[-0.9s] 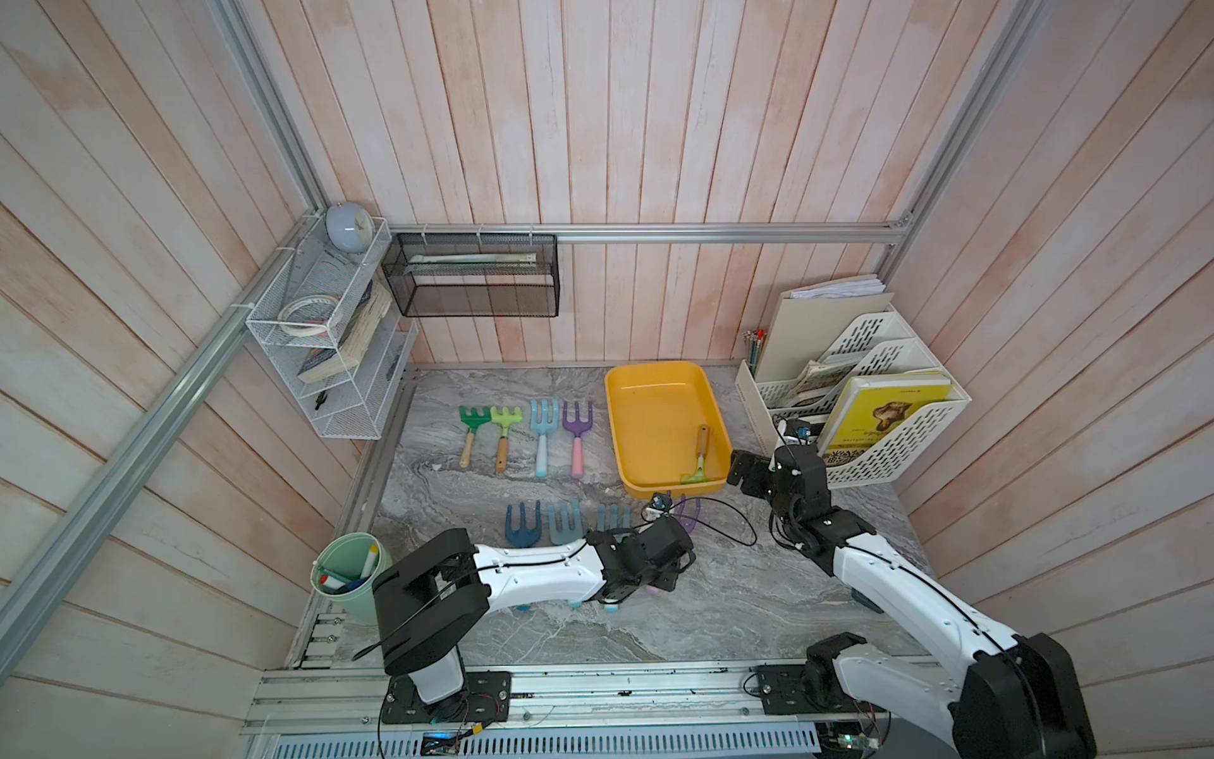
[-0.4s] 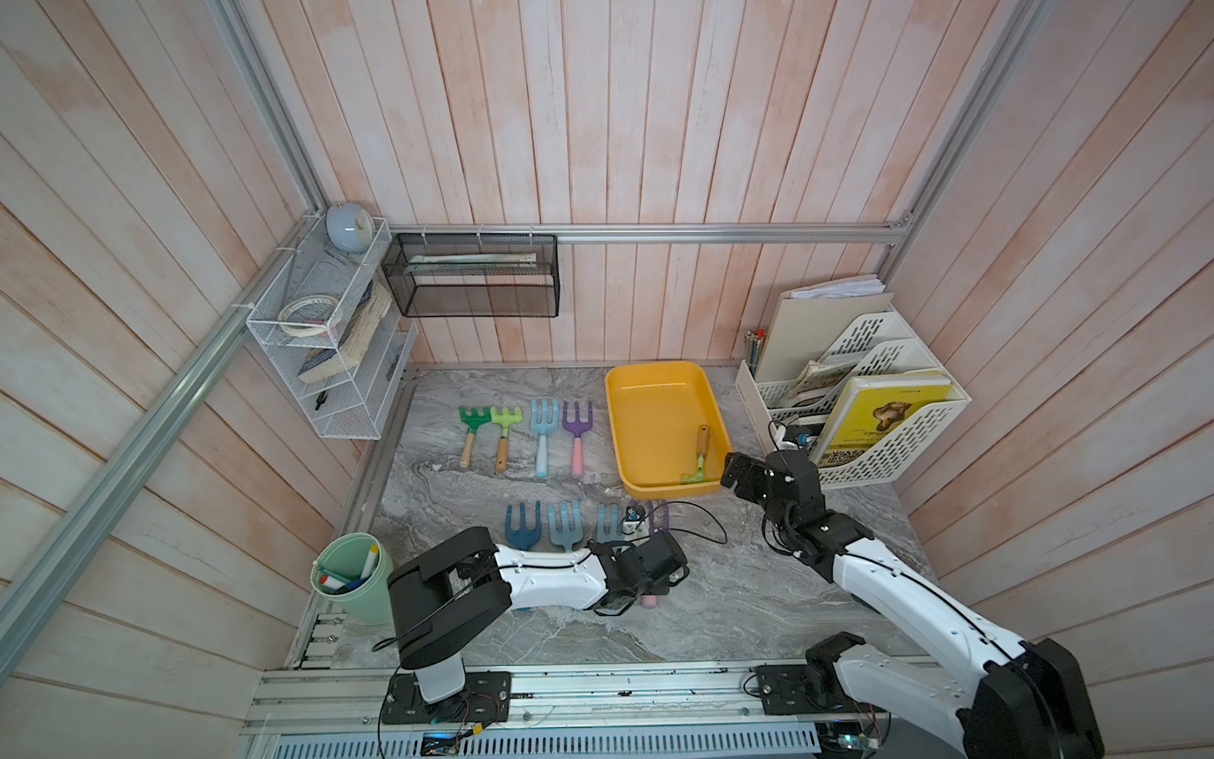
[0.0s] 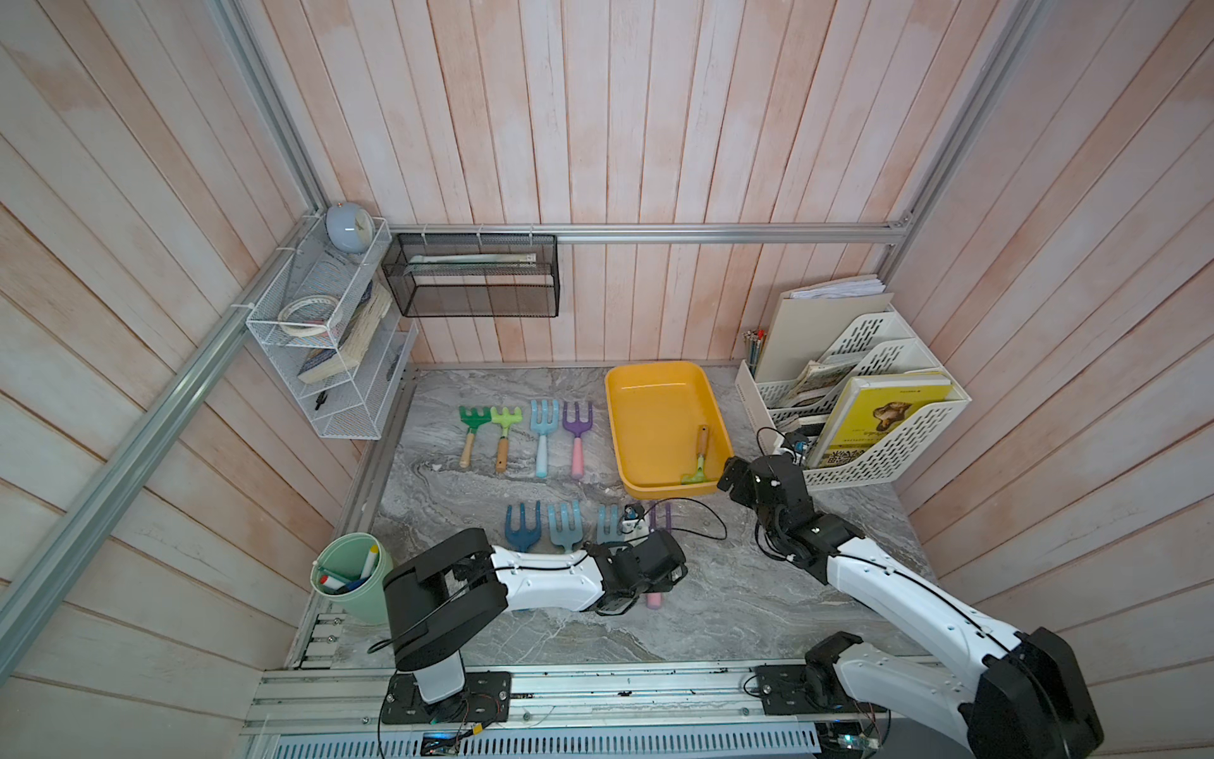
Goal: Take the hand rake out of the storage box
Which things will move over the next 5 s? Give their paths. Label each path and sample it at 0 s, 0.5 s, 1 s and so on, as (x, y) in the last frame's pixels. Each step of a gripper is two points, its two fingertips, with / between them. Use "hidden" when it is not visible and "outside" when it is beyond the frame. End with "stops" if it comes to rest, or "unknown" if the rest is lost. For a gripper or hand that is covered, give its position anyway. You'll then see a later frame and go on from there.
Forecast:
green hand rake with wooden handle: (698, 455) (698, 455) (700, 456) (702, 457) (701, 460) (699, 483) (699, 545) (708, 572) stops
robot's left gripper: (644, 567)/(668, 565) (557, 476)/(595, 467) (530, 455)/(570, 456) (536, 454)/(575, 459) (537, 454)/(576, 460) (536, 456)/(575, 463) (536, 458)/(575, 466) (543, 460)/(580, 471) stops
robot's right gripper: (729, 460)/(773, 480) (715, 444)/(744, 456) (698, 450)/(720, 456) (693, 439)/(711, 443) (694, 438)/(704, 438) (689, 427)/(697, 417) (670, 566)/(667, 552) (685, 586)/(683, 573) (681, 573)/(682, 522) (720, 472)/(764, 488) (729, 557)/(764, 575)

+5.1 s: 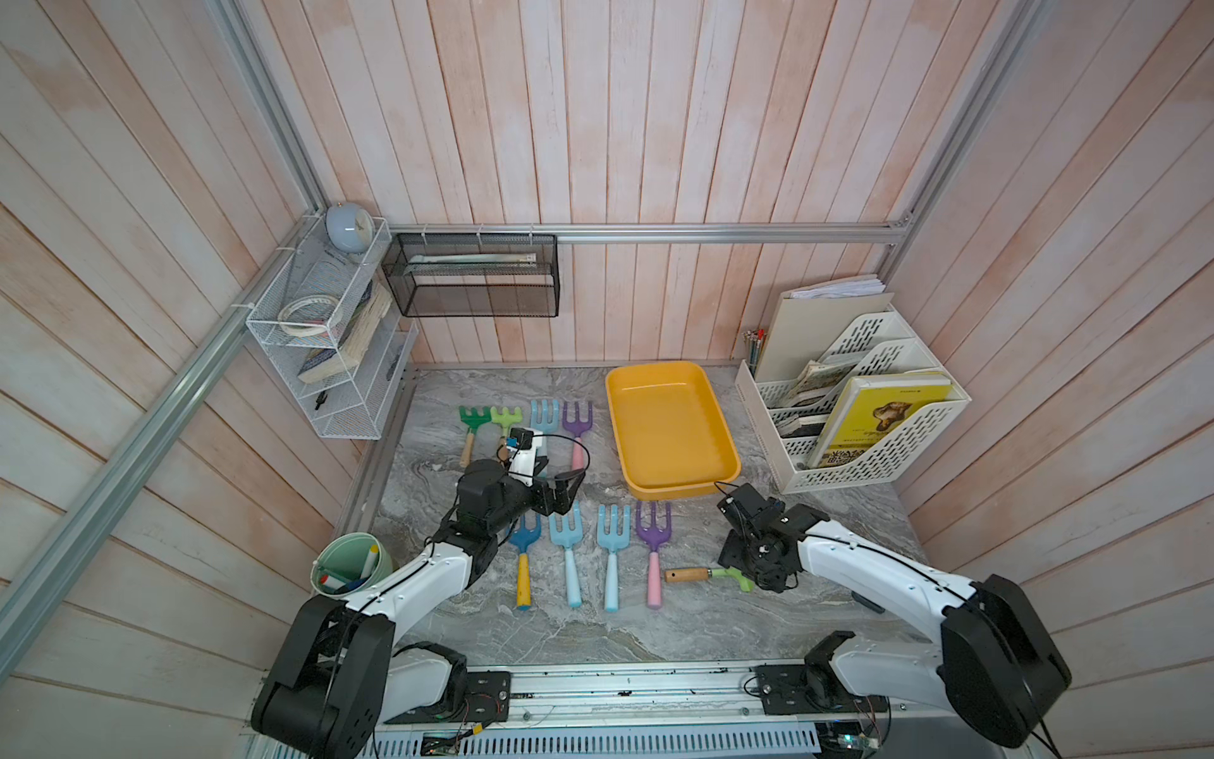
green hand rake with wooden handle: (709, 575) (701, 563) (694, 553) stops
robot's left gripper: (548, 459)/(584, 473) (548, 459)/(584, 473) (548, 459)/(583, 472) (547, 461)/(583, 474) (547, 461)/(583, 474) (547, 461)/(583, 474) (547, 461)/(583, 474) (512, 453)/(555, 458) (422, 490)/(469, 477) (422, 461)/(471, 455) (434, 462)/(482, 459)
robot's right gripper: (729, 560)/(763, 576) (728, 553)/(741, 557) (714, 516)/(742, 524) (679, 550)/(703, 564) (693, 536)/(719, 549) (697, 536)/(718, 540) (688, 536)/(700, 535) (683, 524)/(712, 521) (761, 458)/(812, 461) (786, 460)/(837, 465) (775, 466)/(822, 470)

